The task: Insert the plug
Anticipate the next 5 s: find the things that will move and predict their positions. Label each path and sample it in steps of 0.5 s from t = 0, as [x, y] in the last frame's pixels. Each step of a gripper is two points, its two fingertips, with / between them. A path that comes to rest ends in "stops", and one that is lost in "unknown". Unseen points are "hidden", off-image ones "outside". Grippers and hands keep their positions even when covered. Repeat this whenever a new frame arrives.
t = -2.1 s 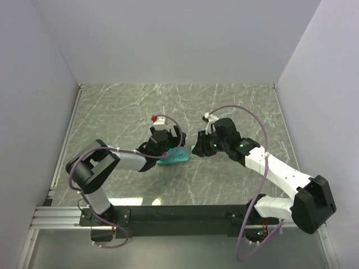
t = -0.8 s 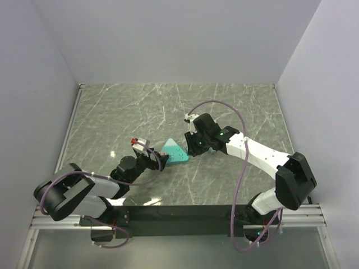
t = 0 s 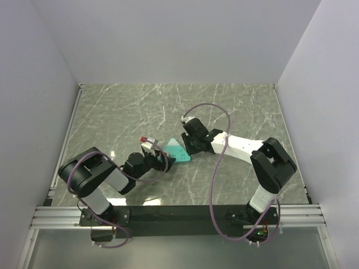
teal triangular power strip: [176, 153] [174, 158] [184, 160] [188, 160] [188, 160] [188, 160] [188, 160] [188, 160] [188, 160] [189, 160] [192, 156]
pink plug: [167, 155] hidden hidden hidden [179, 150] [179, 150] [179, 150] hidden hidden hidden hidden
robot's left gripper: [162, 152]/[175, 158] [166, 148]/[179, 156] [183, 145]/[192, 156] [189, 134]/[199, 147] [160, 143]/[173, 147] [163, 152]/[174, 153] stops
robot's right gripper: [187, 151]/[192, 149] [183, 162]/[187, 160] [192, 164]/[196, 162] [204, 156]/[209, 154] [194, 155]/[199, 152] [189, 158]/[193, 156] [186, 160]/[191, 157] [183, 161]/[188, 158] [185, 160]/[189, 157] [185, 160]/[189, 157] [187, 157]/[191, 154]

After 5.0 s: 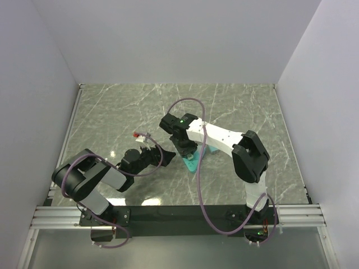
teal triangular power strip: [192, 155] [193, 152] [194, 151] [195, 150] [195, 150] [195, 150] [196, 151] [198, 149] [198, 144] [198, 137] [198, 131]
light green plug: [190, 155] [191, 152] hidden hidden hidden hidden hidden hidden [195, 141] [194, 138] [194, 130]
robot's right gripper: [187, 157]/[192, 154] [188, 153]/[193, 151] [189, 154]/[197, 150] [190, 151]/[195, 148] [189, 152]/[194, 149] [190, 152]/[195, 150] [192, 154]/[196, 152] [192, 152]/[197, 150] [192, 146]/[197, 144] [191, 139]/[196, 137] [192, 132]/[197, 130]

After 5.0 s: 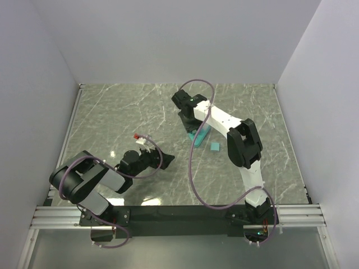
teal triangular power strip: [198, 131] [199, 127] [199, 124] [199, 123] [197, 124] [184, 139] [182, 152] stops
light green plug: [194, 131] [195, 127] [195, 124] [195, 123] hidden hidden hidden hidden hidden [181, 152] [181, 152]
robot's left gripper: [162, 152]/[174, 156] [162, 153]/[174, 157] [162, 153]/[173, 157] [161, 154]/[173, 158] [161, 153]/[173, 157] [157, 149]/[170, 153] [152, 143]/[165, 144] [159, 143]/[171, 144] [160, 146]/[171, 147] [160, 142]/[172, 143] [163, 140]/[173, 141]
robot's right gripper: [192, 133]/[197, 131] [193, 130]/[198, 128] [194, 126]/[198, 124] [193, 126]/[198, 125] [192, 127]/[196, 126] [179, 143]/[184, 141] [178, 156]/[183, 154] stops

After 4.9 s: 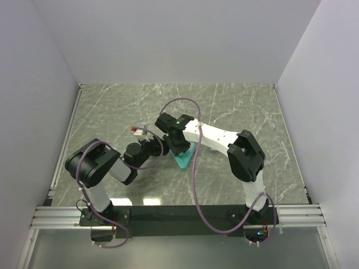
teal triangular power strip: [182, 153] [183, 150] [184, 148] [184, 148] [184, 148] [187, 147] [187, 147] [187, 147] [189, 147] [197, 144] [205, 143]
robot's left gripper: [161, 140]/[172, 141] [167, 139]/[174, 139] [167, 139]/[174, 139] [167, 138]/[174, 139] [167, 138]/[174, 139] [168, 138]/[175, 139] [168, 138]/[175, 138] [168, 138]/[175, 138] [168, 138]/[175, 138] [168, 144]/[175, 145] [172, 145]/[179, 147]
robot's right gripper: [178, 156]/[183, 153] [178, 153]/[183, 150] [177, 152]/[190, 146] [173, 151]/[186, 144] [172, 150]/[183, 145] [174, 152]/[182, 148] [175, 147]/[181, 144] [176, 147]/[181, 144] [176, 146]/[181, 143] [187, 142]/[192, 140] [196, 141]/[201, 139]

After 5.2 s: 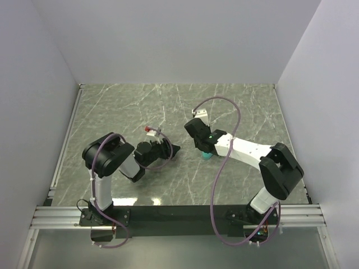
teal triangular power strip: [207, 143] [212, 142] [212, 142] [211, 141] [202, 144] [193, 147] [192, 147] [193, 149] stops
robot's left gripper: [173, 145]/[180, 147] [171, 146]/[178, 148] [167, 149]/[174, 152] [167, 149]/[174, 152] [165, 147]/[172, 150] [164, 146]/[171, 150] [163, 146]/[171, 150] [158, 144]/[169, 149] [156, 142]/[168, 146] [159, 144]/[170, 149] [159, 144]/[170, 149]
robot's right gripper: [200, 140]/[206, 139] [206, 138]/[212, 138] [208, 137]/[213, 138] [207, 137]/[212, 138] [193, 139]/[198, 140] [184, 143]/[189, 144] [184, 145]/[189, 145] [182, 150]/[196, 149] [201, 146]/[219, 148] [219, 154]/[236, 160] [216, 147]/[232, 154]

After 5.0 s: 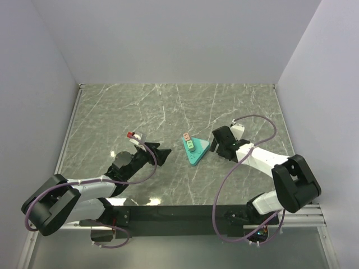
light blue plug: hidden hidden hidden [191, 131] [190, 132] [189, 133] [189, 132] [190, 134] [188, 141] [186, 157] [185, 165]
robot's left gripper: [159, 144]/[170, 149] [159, 145]/[170, 151] [165, 152]/[175, 159] [179, 141]/[190, 149] [182, 141]/[195, 147] [183, 135]/[195, 142] [189, 139]/[189, 139] [190, 139]/[190, 139] [186, 147]/[186, 147] [184, 166]/[184, 166] [182, 168]/[182, 168]
robot's right gripper: [216, 148]/[232, 154] [218, 150]/[228, 154] [214, 148]/[222, 151] [193, 132]/[200, 135] [185, 133]/[192, 136] [185, 134]/[192, 136] [184, 133]/[191, 135] [184, 135]/[199, 135] [193, 147]/[205, 135] [187, 165]/[192, 152] [187, 169]/[188, 162]

